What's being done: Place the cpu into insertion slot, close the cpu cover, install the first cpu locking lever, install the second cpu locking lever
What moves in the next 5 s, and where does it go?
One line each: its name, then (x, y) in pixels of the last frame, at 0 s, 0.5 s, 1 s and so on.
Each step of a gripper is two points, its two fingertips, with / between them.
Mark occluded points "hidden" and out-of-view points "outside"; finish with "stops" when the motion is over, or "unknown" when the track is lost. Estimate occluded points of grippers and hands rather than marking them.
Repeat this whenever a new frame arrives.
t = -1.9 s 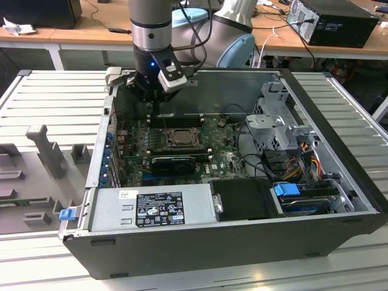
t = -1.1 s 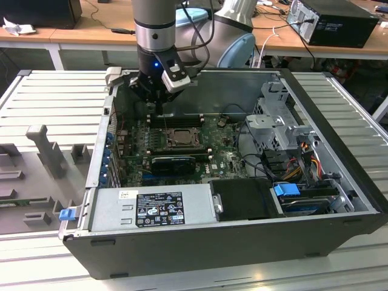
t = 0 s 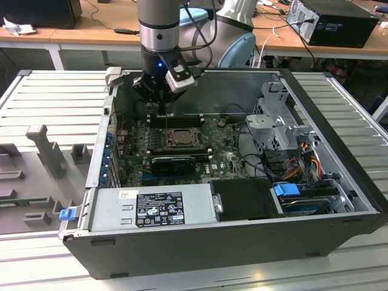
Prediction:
metal cpu locking lever: (167, 122) (167, 122) (172, 122) (179, 123) stops
gripper: (162, 115)/(162, 115) (163, 115)/(163, 115) (164, 115)/(164, 115) (165, 115)/(165, 115) (166, 115)/(166, 115) (166, 115)/(166, 115) (168, 115)/(167, 115) (169, 115)/(169, 115) (172, 116)/(172, 116) (178, 115)/(177, 115) (178, 117)/(178, 117)

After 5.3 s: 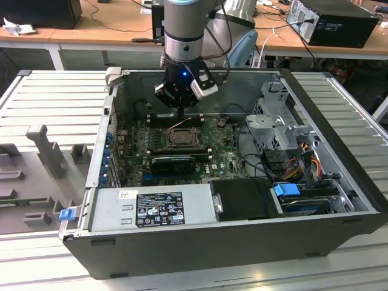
gripper: (180, 119)/(180, 119) (183, 120)/(182, 120) (184, 122)/(184, 122) (186, 123)/(186, 124) (187, 126)/(186, 126) (187, 127)/(187, 127) (187, 129)/(187, 129) (187, 129)/(187, 129) (187, 126)/(187, 126) stops

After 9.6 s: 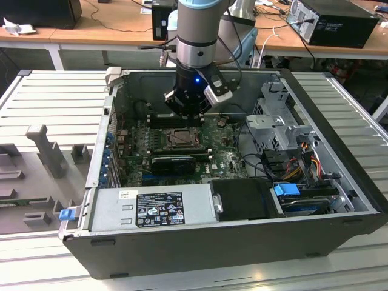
gripper: (189, 127)/(189, 127) (189, 125)/(189, 125) (190, 127)/(189, 127) (190, 128)/(190, 128) (190, 126)/(190, 126) (191, 128)/(190, 128) (191, 128)/(191, 128) (191, 129)/(191, 129) (192, 133)/(192, 133) (192, 135)/(192, 135) (190, 139)/(190, 139)

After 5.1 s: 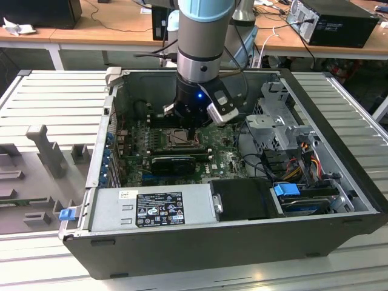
gripper: (190, 139)/(190, 139) (190, 140)/(189, 140) (187, 141)/(187, 141) (181, 143)/(180, 143) (173, 146)/(173, 146) (173, 148)/(173, 148) (170, 148)/(170, 148) (168, 149)/(167, 149) (167, 150)/(167, 150) (166, 149)/(166, 149) (165, 146)/(165, 146)

